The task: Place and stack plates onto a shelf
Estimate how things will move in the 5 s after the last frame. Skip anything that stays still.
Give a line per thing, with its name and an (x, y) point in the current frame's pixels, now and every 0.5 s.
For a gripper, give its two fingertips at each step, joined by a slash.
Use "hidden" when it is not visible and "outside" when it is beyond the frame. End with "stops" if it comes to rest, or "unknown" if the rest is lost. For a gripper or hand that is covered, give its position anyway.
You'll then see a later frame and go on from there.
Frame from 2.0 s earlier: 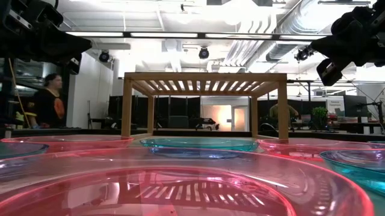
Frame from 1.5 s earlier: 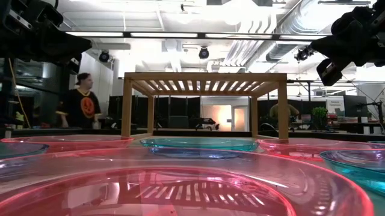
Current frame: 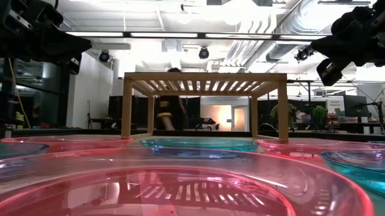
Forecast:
pink plastic plate: (317, 151) (317, 151) (317, 151) (317, 151) (317, 151) (317, 151) (317, 151) (316, 151) (321, 147) (329, 101) (288, 23)
robot's right gripper: (312, 45)/(312, 46) (312, 46)/(312, 46) (298, 31)/(298, 31) outside (360, 40)/(362, 57) (334, 120)/(349, 129) (333, 146)/(343, 151) (333, 146)/(339, 150) (339, 147)/(339, 147) (341, 105)/(341, 105) (285, 19)/(285, 19)

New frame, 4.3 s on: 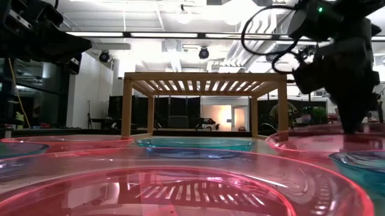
pink plastic plate: (332, 143) (325, 37) (232, 2) (240, 52) (244, 67) (247, 74) stops
robot's left gripper: (91, 45)/(91, 45) (91, 45)/(91, 45) (91, 45)/(91, 45) (91, 45)/(91, 45) (91, 45)/(91, 45) (91, 45)/(91, 45) (91, 45)/(91, 45) (94, 43)/(94, 43) (103, 7)/(103, 7) (146, 37)/(146, 37) (162, 109)/(163, 105)
robot's right gripper: (347, 129)/(347, 129) (335, 55)/(335, 55) (238, 18)/(238, 18) (259, 53)/(259, 53) (262, 70)/(262, 70) (261, 69)/(264, 70) (279, 32)/(283, 41) outside outside outside outside

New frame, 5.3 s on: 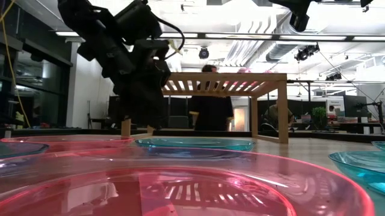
teal plastic plate: (194, 148) (194, 148) (194, 148) (196, 147) (204, 147) (192, 44) (181, 44) (169, 70) (167, 75) stops
robot's left gripper: (159, 128)/(166, 118) (164, 123)/(174, 115) (161, 146)/(173, 139) (161, 145)/(169, 139) (169, 136)/(170, 136) (177, 47)/(177, 47) (145, 64)/(145, 64) (148, 75)/(149, 75) (146, 71)/(151, 65) (144, 3)/outside outside
robot's right gripper: outside outside outside/(270, 1) outside/(270, 2) outside/(270, 2) outside/(270, 2) outside/(270, 2) outside/(270, 2) outside/(270, 2) outside/(263, 2) outside/(260, 2)

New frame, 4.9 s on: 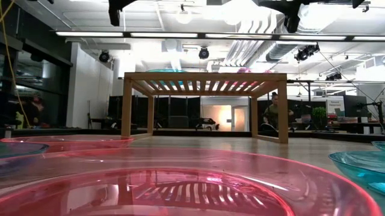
pink plastic plate: (67, 146) (67, 146) (67, 146) (67, 146) (67, 146) (88, 142) (158, 11) (218, 34) (246, 53) (247, 68) (248, 73)
robot's left gripper: outside outside (113, 69)/(119, 59) (66, 131)/(75, 127) (61, 144)/(71, 140) (76, 131)/(76, 131) (145, 16)/(145, 16) (204, 29)/(204, 29) (223, 57)/(223, 57) (221, 59)/(224, 57) (214, 46)/(221, 39)
robot's right gripper: outside/(259, 2) outside/(260, 2) outside/(259, 5) outside/(258, 9) outside/(259, 13) outside/(259, 13) outside/(258, 7) outside stops

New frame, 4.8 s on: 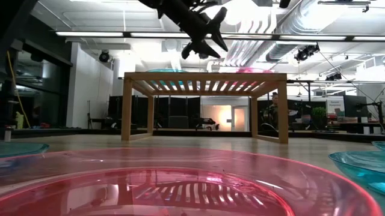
teal plastic plate: (381, 146) (381, 146) (381, 146) (381, 146) (381, 146) (381, 146) (378, 146) (353, 88) (312, 31) (232, 38) (177, 50)
teal plastic plate: (368, 170) (368, 170) (368, 170) (368, 170) (368, 170) (368, 170) (368, 170) (369, 175) (369, 180) stops
robot's left gripper: (219, 57)/(226, 51) outside outside outside outside outside outside outside outside outside outside
robot's right gripper: outside outside outside outside/(289, 13) outside outside outside outside (313, 42)/(313, 42) (231, 30)/(231, 30) (197, 52)/(197, 52)

